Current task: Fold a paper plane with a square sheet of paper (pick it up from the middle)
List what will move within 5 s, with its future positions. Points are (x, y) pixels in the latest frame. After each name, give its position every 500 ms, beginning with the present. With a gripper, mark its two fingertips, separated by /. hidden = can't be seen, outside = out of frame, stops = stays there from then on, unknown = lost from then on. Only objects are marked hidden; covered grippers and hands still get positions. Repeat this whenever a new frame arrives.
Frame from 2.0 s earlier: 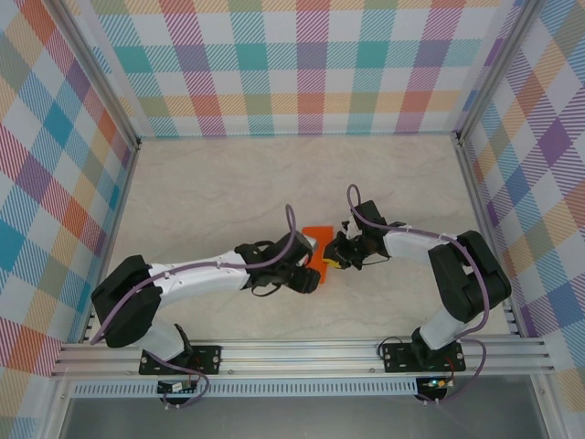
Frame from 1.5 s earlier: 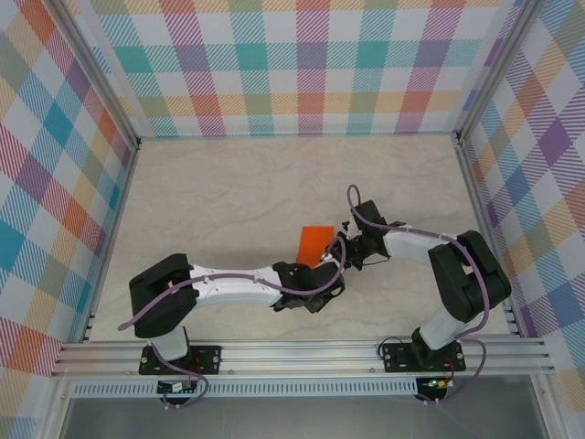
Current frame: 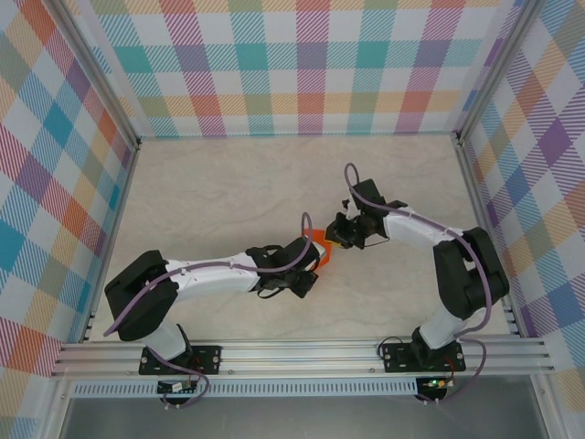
robot's left gripper: (307, 278)/(307, 278) (306, 277)/(306, 277) (301, 272)/(301, 272) (299, 268)/(299, 268) (300, 268)/(300, 268) stops
robot's right gripper: (326, 240)/(328, 241) (314, 239)/(316, 240) (314, 242)/(316, 243) (314, 242)/(316, 243) (313, 242)/(316, 243) (313, 242)/(316, 243) (313, 242)/(316, 243) (316, 232)/(319, 234) (316, 243)/(318, 244) stops

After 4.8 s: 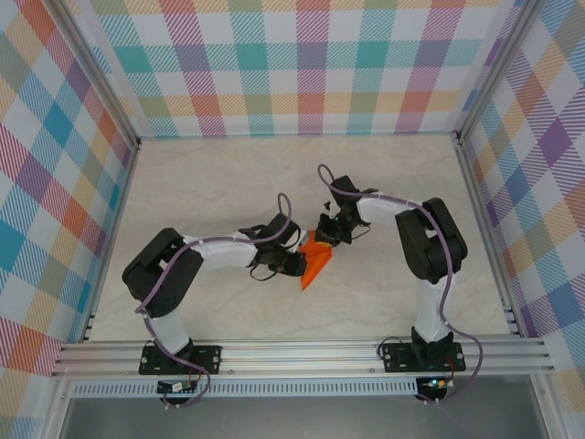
robot's right gripper: (316, 243)/(318, 244) (316, 243)/(318, 244) (322, 234)/(324, 235) (312, 268)/(312, 268) (308, 272)/(308, 272) (310, 279)/(310, 279) (305, 281)/(305, 281) (307, 285)/(307, 285) (306, 282)/(306, 282) (307, 287)/(307, 287) (319, 263)/(319, 263)

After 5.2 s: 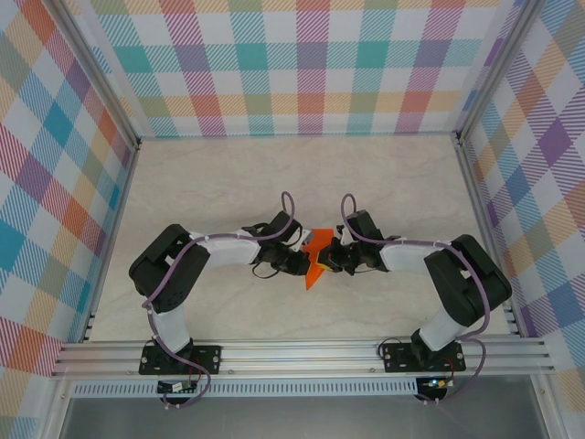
robot's right gripper: (317, 262)/(317, 262) (316, 264)/(316, 264) (315, 274)/(315, 274) (319, 263)/(319, 263) (323, 265)/(323, 266) (324, 256)/(324, 256) (327, 251)/(327, 251) (328, 254)/(328, 254) (330, 253)/(330, 253) (329, 246)/(329, 246) (322, 258)/(322, 259)

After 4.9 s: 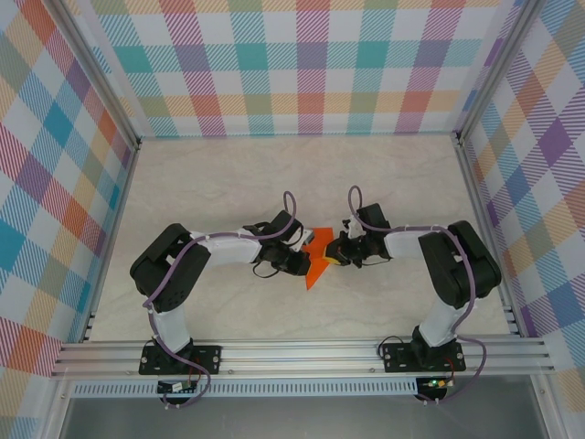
robot's left gripper: (306, 270)/(307, 270) (294, 263)/(303, 265) (310, 261)/(315, 260) (320, 275)/(324, 274) (315, 278)/(318, 277) (307, 283)/(310, 282) (315, 276)/(319, 274) (310, 283)/(313, 282) (301, 291)/(306, 289) (319, 264)/(321, 263) (312, 272)/(313, 272)

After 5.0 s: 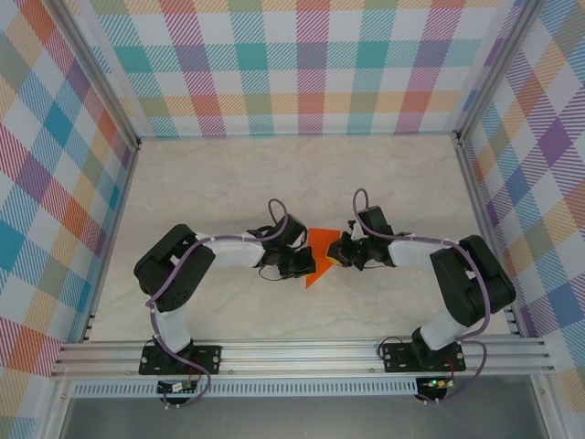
robot's left gripper: (312, 272)/(313, 272) (312, 272)/(313, 272) (312, 272)/(312, 272) (312, 272)/(312, 272) (312, 272)/(313, 272) (312, 272)/(313, 272) (312, 272)/(313, 272) (310, 265)/(314, 264) (306, 257)/(308, 256) (304, 260)/(306, 260) (303, 261)/(306, 261)
robot's right gripper: (326, 256)/(327, 257) (323, 266)/(323, 267) (330, 259)/(331, 260) (338, 251)/(339, 251) (339, 241)/(340, 242) (319, 267)/(319, 267) (318, 272)/(319, 272) (339, 255)/(345, 260) (331, 254)/(338, 260) (324, 251)/(330, 256) (319, 251)/(325, 254)

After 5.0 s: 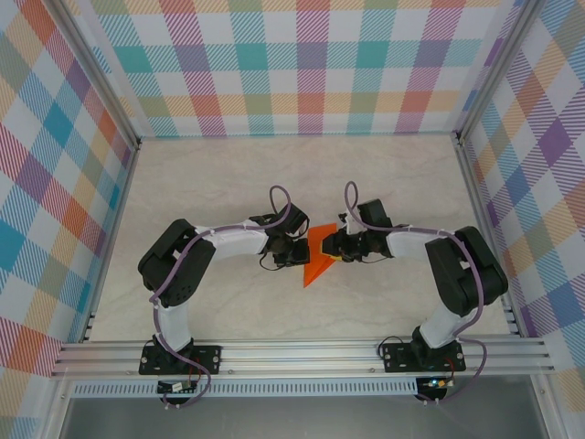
robot's left gripper: (303, 261)/(306, 261) (302, 261)/(306, 261) (288, 258)/(297, 257) (287, 265)/(299, 266) (296, 271)/(310, 275) (296, 270)/(306, 273) (297, 270)/(304, 272) (299, 272)/(304, 274) (296, 269)/(303, 272) stops
robot's right gripper: (319, 251)/(325, 254) (319, 257)/(323, 258) (315, 257)/(316, 258) stops

